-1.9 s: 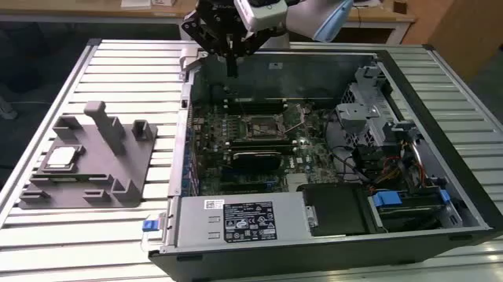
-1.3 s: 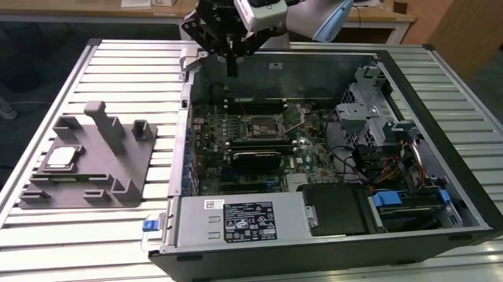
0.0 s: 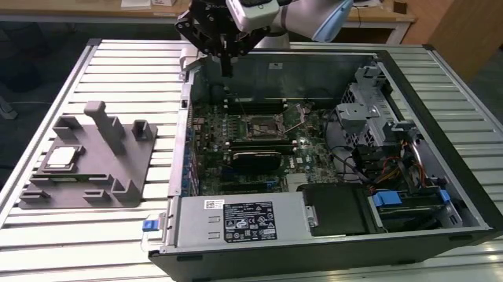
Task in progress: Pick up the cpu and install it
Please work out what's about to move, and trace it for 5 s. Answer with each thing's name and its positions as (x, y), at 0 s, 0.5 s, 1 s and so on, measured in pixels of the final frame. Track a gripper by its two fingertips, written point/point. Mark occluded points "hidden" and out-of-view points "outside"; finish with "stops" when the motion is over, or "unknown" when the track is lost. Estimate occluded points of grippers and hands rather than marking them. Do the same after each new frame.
gripper: (227, 74)/(227, 74) (221, 74)/(221, 73) (213, 73)/(213, 73) (205, 73)/(204, 73) (195, 73)/(195, 73) (186, 73)/(185, 73) (176, 73)/(175, 73) (167, 73)/(166, 73) (155, 74)/(154, 74) (142, 74)/(142, 74) (131, 75)/(130, 75)

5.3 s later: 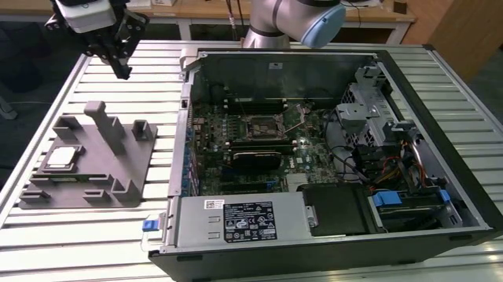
gripper: (124, 75)/(124, 75) (114, 75)/(114, 75) (105, 76)/(105, 75) (97, 76)/(97, 76) (89, 76)/(88, 76) (80, 76)/(79, 76) (71, 77)/(71, 77) (65, 79)/(65, 79) (61, 82)/(61, 82) (58, 86)/(58, 86) (56, 90)/(56, 90)

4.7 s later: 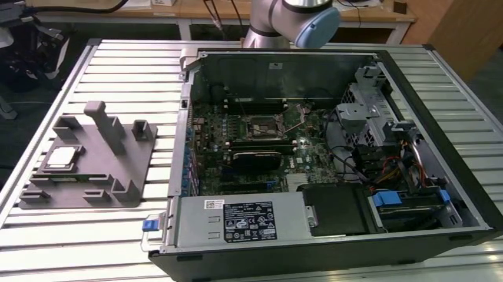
gripper: (57, 88)/(57, 88) (55, 92)/(55, 92) (55, 96)/(55, 96) (56, 100)/(56, 100) (56, 104)/(56, 104) (57, 107)/(57, 107) (58, 112)/(58, 112) (59, 116)/(59, 116) stops

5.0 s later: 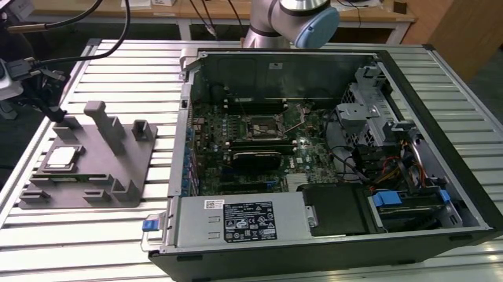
gripper: (60, 118)/(60, 118) (61, 120)/(60, 120) (60, 122)/(60, 122) (59, 123)/(59, 123) (58, 125)/(57, 125) (57, 126)/(57, 126) (57, 127)/(57, 127) (57, 130)/(57, 130) (56, 133)/(56, 133) (55, 136)/(55, 136) (55, 139)/(55, 139)

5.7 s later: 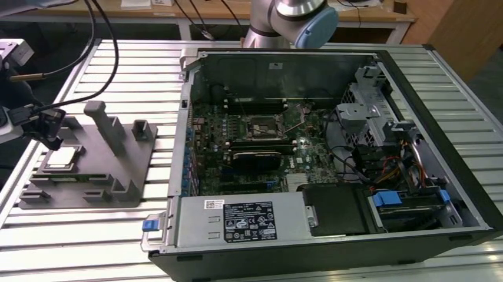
gripper: (57, 145)/(57, 145) (59, 148)/(59, 148) (59, 150)/(59, 150) (60, 153)/(60, 153) (60, 154)/(60, 154) (58, 155)/(58, 155) (59, 156)/(59, 156) (60, 156)/(59, 156) (60, 156)/(59, 156) (64, 156)/(56, 156) (68, 156)/(51, 156)

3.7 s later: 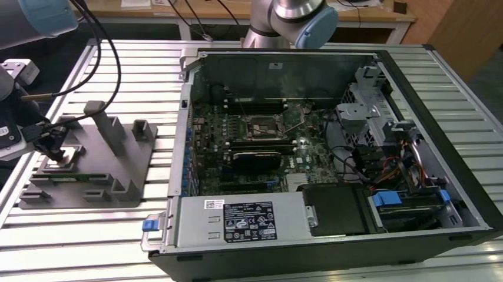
gripper: (60, 156)/(59, 156) (61, 156)/(59, 156) (65, 156)/(54, 156) (69, 156)/(49, 156) (72, 155)/(45, 155) (73, 155)/(45, 156) (74, 155)/(47, 156) stops

